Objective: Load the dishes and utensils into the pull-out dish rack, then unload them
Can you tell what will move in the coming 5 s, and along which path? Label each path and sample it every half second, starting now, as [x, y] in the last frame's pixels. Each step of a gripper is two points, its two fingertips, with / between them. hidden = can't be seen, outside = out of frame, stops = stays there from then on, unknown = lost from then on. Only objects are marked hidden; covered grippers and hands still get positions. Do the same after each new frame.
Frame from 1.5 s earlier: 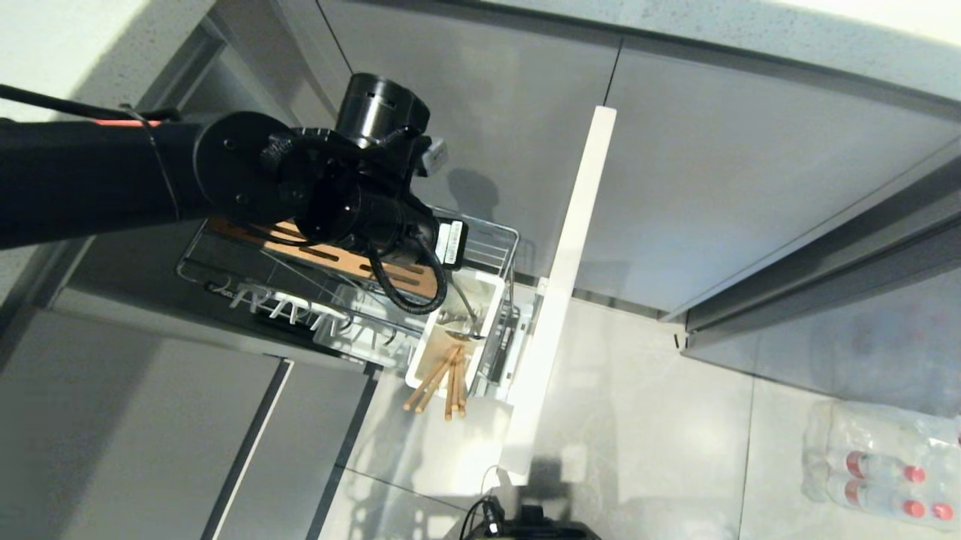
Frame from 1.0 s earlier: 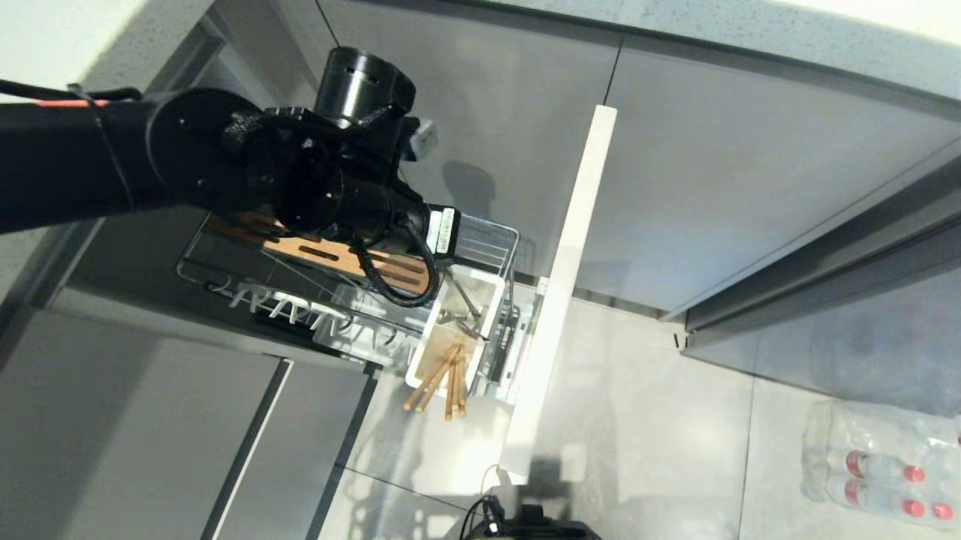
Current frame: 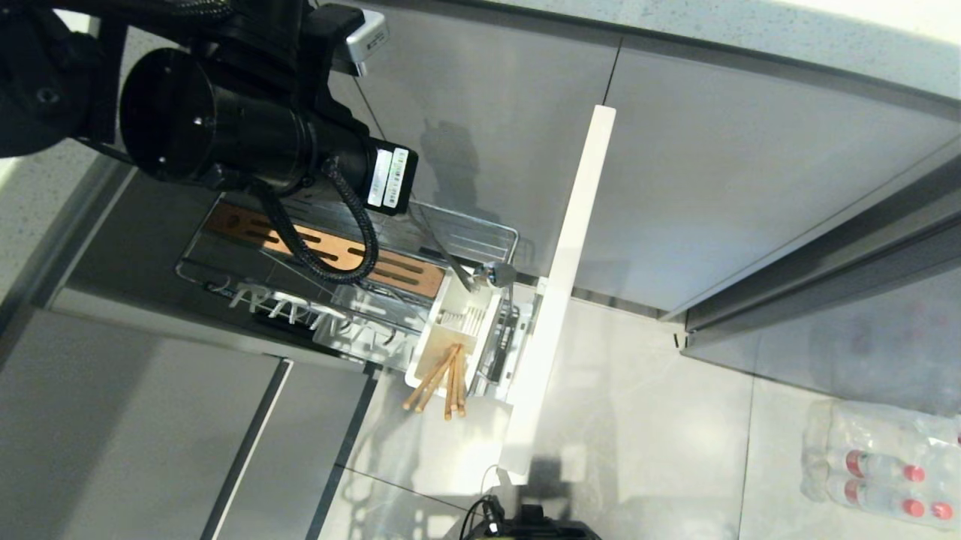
metal fork: [425, 228] [347, 161] [270, 94] [218, 50] hidden hidden hidden hidden hidden hidden hidden
robot's left gripper: [394, 175]/[398, 176] [366, 141]/[370, 142] [256, 53]/[261, 55] outside outside stops

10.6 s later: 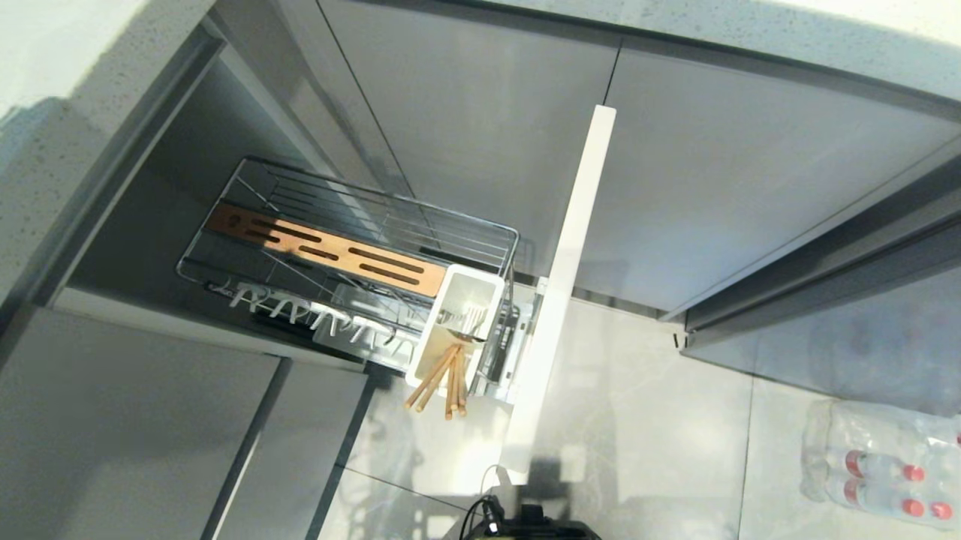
robot's left gripper: outside [205, 204]/[206, 204] [272, 295]/[273, 296] [339, 389]/[341, 390] [385, 406]/[387, 407] [402, 415]/[404, 415] [384, 411]/[426, 417] [373, 412]/[445, 421] [365, 425]/[446, 438] [358, 429]/[443, 441] [364, 416]/[446, 422]

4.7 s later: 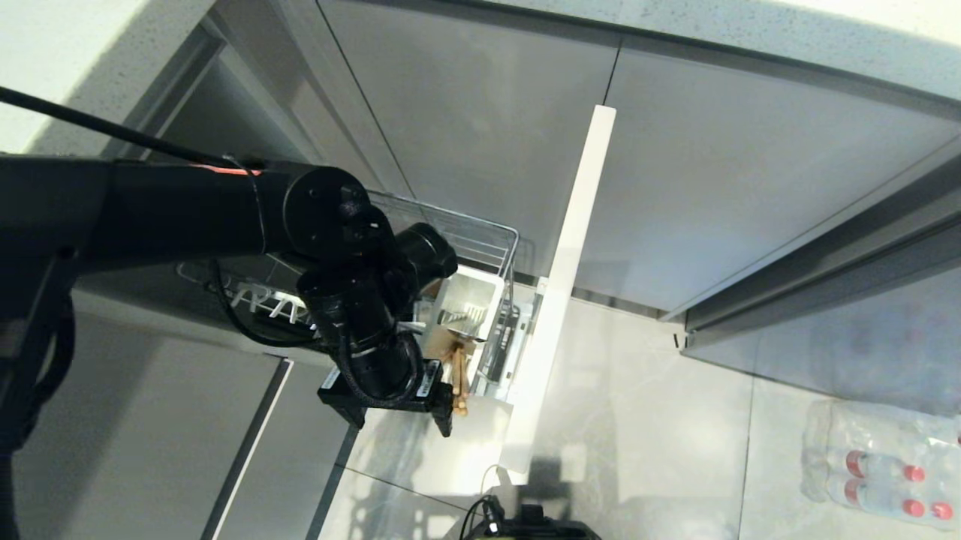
wooden chopstick: [431, 378] [431, 378] [431, 378] [421, 376] [411, 370] [400, 360] [384, 349] [358, 338] [335, 324] hidden hidden
robot's left gripper: [362, 423]/[446, 433] [365, 414]/[447, 420] [372, 414]/[440, 418] [404, 416]/[411, 416] [403, 411]/[410, 411] [395, 391]/[403, 391] [383, 374]/[391, 374] [363, 357]/[371, 357] [322, 334]/[331, 334] [237, 293]/[245, 292] outside

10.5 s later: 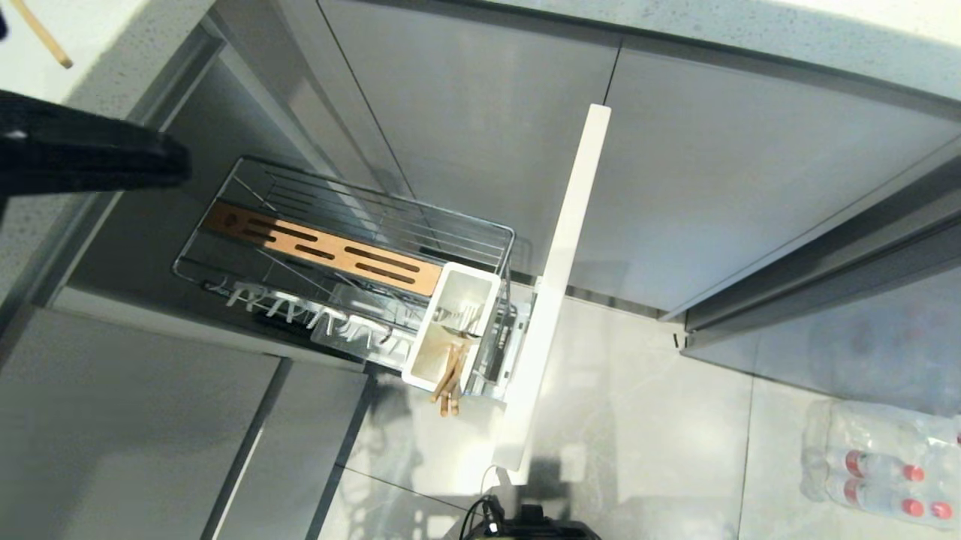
wooden chopstick: [446, 372] [446, 372] [446, 372] [446, 372] [443, 371] [438, 370] [415, 369] [402, 368] stops
robot's left gripper: [186, 161]/[185, 158] [354, 355]/[355, 354] [350, 410]/[398, 394] [345, 440]/[426, 416] [355, 445]/[444, 421] [348, 439]/[436, 415] [345, 434]/[434, 409] [335, 429]/[426, 402] [324, 411]/[412, 381] [332, 420]/[419, 390] [345, 420]/[411, 397]

